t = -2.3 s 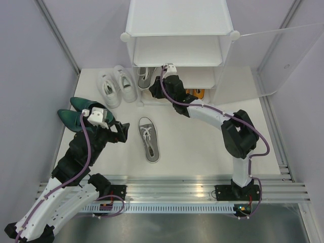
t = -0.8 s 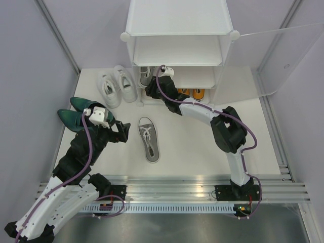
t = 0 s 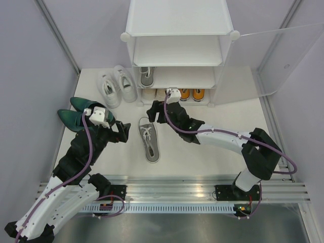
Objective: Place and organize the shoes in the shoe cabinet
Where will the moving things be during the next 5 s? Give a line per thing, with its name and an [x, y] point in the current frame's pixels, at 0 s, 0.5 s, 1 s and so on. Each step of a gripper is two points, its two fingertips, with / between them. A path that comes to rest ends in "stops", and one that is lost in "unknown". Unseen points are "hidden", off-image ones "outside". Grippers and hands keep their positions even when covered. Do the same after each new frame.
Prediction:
grey sneaker: [149, 140] [149, 140] [149, 140] [149, 140] [156, 128] [161, 113] [165, 106] [169, 98] [168, 89] [165, 85] [164, 82]
robot's right gripper: [148, 111]/[161, 110] [141, 141]/[156, 135] [145, 146]/[158, 140] [148, 140]/[149, 139] [155, 130]/[155, 130] [165, 106]/[165, 106] [168, 100]/[168, 100] [173, 91]/[173, 91] [171, 82]/[171, 82] [168, 81]/[168, 81] [166, 78]/[167, 78]

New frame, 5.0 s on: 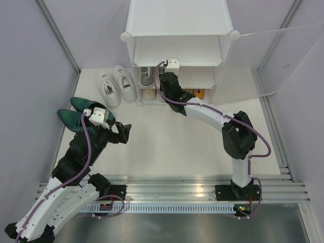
grey sneaker: [164, 82] [164, 81] [165, 81] [165, 81] [165, 80] [165, 76] [165, 73] [165, 70] [165, 68] stops
robot's right gripper: [166, 78]/[167, 78] [160, 74]/[168, 73] [160, 79]/[173, 79] [163, 98]/[180, 97] [160, 100]/[176, 99] [162, 91]/[174, 90] [161, 87]/[173, 87] [165, 83]/[176, 83] [163, 82]/[174, 81] [161, 80]/[172, 79] [160, 80]/[171, 79]

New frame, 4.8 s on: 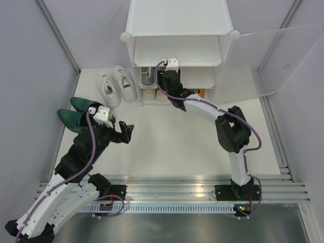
green loafer: [82, 124] [82, 124] [82, 124] [82, 124] [82, 124] [82, 124] [82, 124] [82, 124] [82, 124] [82, 124] [88, 120]
green loafer: [93, 111] [93, 111] [93, 111] [93, 111] [93, 111] [93, 111] [93, 111] [93, 111] [93, 111] [93, 111] [101, 108]
robot's left gripper: [115, 120]/[133, 125] [115, 120]/[133, 125] [115, 120]/[133, 125] [114, 120]/[132, 124] [107, 117]/[126, 118] [98, 121]/[114, 112] [90, 128]/[100, 115] [89, 128]/[97, 115] [84, 112]/[93, 99] [94, 122]/[102, 112] [104, 121]/[104, 121]
robot's right gripper: [160, 80]/[171, 79] [156, 81]/[171, 79] [156, 85]/[172, 83] [167, 95]/[183, 93] [159, 120]/[170, 114] [179, 128]/[191, 123] [187, 131]/[198, 127] [188, 133]/[199, 129] stops

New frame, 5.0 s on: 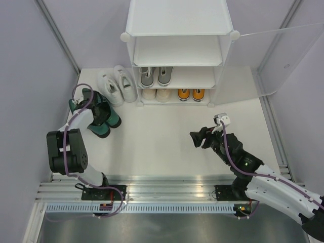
green loafer: [89, 119] [127, 138] [150, 143] [174, 137] [184, 134] stops
green loafer: [102, 107] [145, 133] [171, 139] [196, 135] [207, 134] stops
robot's left gripper: [105, 121]/[105, 121] [137, 149]/[137, 149] [164, 153]/[164, 153] [195, 145]/[200, 144] [192, 141]/[202, 141] [152, 123]/[170, 126] [130, 121]/[149, 124] [119, 120]/[138, 123] [115, 120]/[134, 122] stops
robot's right gripper: [190, 133]/[201, 130] [200, 127]/[211, 126] [219, 120]/[229, 121] [228, 120]/[239, 123] [225, 121]/[237, 124] [192, 134]/[208, 133] [182, 141]/[197, 137] [179, 143]/[195, 139] [178, 143]/[194, 139] [178, 144]/[194, 139] [178, 146]/[193, 140]

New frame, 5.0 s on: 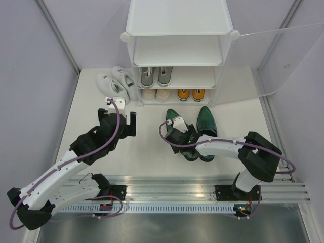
green loafer: [181, 135] [181, 135] [176, 139] [176, 141] [176, 142] [175, 143] [174, 143] [176, 138] [179, 127] [185, 118] [188, 99]
robot's left gripper: [113, 120]/[133, 122] [116, 121]/[135, 124] [116, 121]/[135, 124] [117, 121]/[136, 124] [118, 122]/[137, 125] [119, 122]/[138, 126] [119, 122]/[139, 126] [119, 122]/[138, 126] [115, 120]/[134, 123] stops
robot's right gripper: [178, 146]/[193, 140] [178, 146]/[192, 139] [174, 145]/[187, 139] [174, 150]/[186, 143] [172, 149]/[187, 142] [171, 153]/[186, 147] [172, 154]/[185, 148] [172, 153]/[185, 147] [175, 140]/[188, 135] [181, 131]/[195, 128] [184, 110]/[198, 108]

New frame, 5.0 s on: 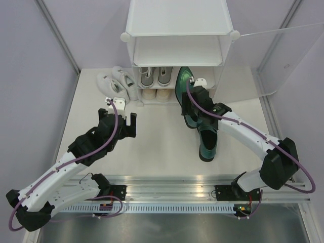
green loafer: [188, 97] [186, 86] [185, 83] [186, 80] stops
robot's left gripper: [114, 120]/[134, 123] [114, 120]/[134, 123] [142, 131]/[159, 132] [168, 117]/[182, 118] [173, 113]/[186, 112] [175, 113]/[187, 111] [174, 113]/[186, 111] [174, 112]/[186, 110] [174, 112]/[186, 110] [172, 110]/[185, 107] [156, 113]/[170, 110]
robot's right gripper: [184, 108]/[198, 107] [181, 96]/[195, 95] [180, 90]/[194, 91] [181, 87]/[194, 88] [181, 87]/[194, 88] [181, 87]/[194, 88] [179, 82]/[195, 84] [180, 81]/[196, 83] [182, 81]/[198, 83] [189, 87]/[206, 89] [187, 103]/[203, 102]

